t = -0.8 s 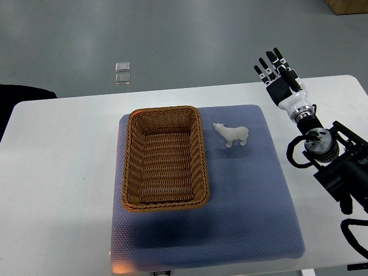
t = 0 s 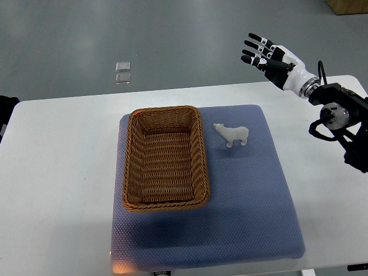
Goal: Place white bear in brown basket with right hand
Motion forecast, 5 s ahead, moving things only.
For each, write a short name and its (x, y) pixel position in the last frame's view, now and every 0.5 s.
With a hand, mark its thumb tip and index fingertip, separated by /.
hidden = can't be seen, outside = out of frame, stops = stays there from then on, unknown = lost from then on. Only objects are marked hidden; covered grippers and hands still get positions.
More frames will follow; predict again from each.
white bear figurine: (232, 135) (232, 135) (232, 135) (232, 135) (232, 135) (237, 119) (232, 86) (196, 79) (156, 122) (162, 141) (161, 142)
five-fingered robot hand: (260, 64)/(250, 35) (248, 89)/(231, 59) (237, 113)/(215, 84) (232, 136)/(212, 109) (233, 145)/(219, 126) (234, 130)/(226, 123) (229, 99)/(221, 94) (193, 93)/(184, 89) (153, 135)/(146, 130) (159, 153)/(152, 148) (162, 160)/(152, 143)

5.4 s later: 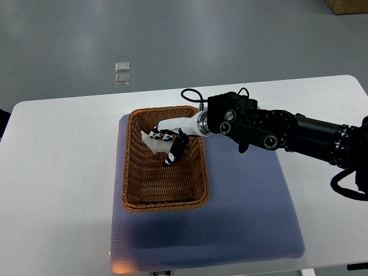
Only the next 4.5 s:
white bear figurine: (159, 143) (160, 142) (162, 140) (165, 139) stops
five-fingered robot hand: (164, 165)/(151, 137) (164, 164)/(151, 136) (168, 162)/(155, 134) (171, 161)/(158, 131) (169, 151)/(156, 120) (156, 129)/(144, 94) (143, 108)/(132, 68) (167, 91)/(158, 56) (215, 79)/(209, 54) (263, 67)/(259, 51)

